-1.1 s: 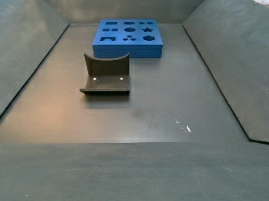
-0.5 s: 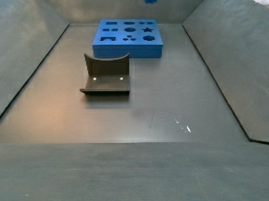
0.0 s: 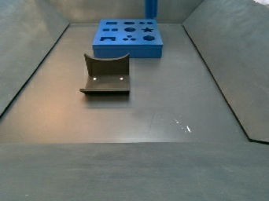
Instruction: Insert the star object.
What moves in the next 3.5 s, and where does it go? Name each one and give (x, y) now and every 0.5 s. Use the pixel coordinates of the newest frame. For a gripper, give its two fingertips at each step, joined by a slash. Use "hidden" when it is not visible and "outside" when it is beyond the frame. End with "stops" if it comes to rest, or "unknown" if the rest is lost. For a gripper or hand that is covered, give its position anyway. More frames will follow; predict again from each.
blue star peg: (151, 4) (150, 13) (149, 16) (147, 17) (147, 21) (148, 27) stops
robot gripper: outside (143, 8)/(158, 7) (142, 12)/(157, 11) (141, 13)/(156, 12) (142, 18)/(155, 16) (142, 25)/(155, 22) stops

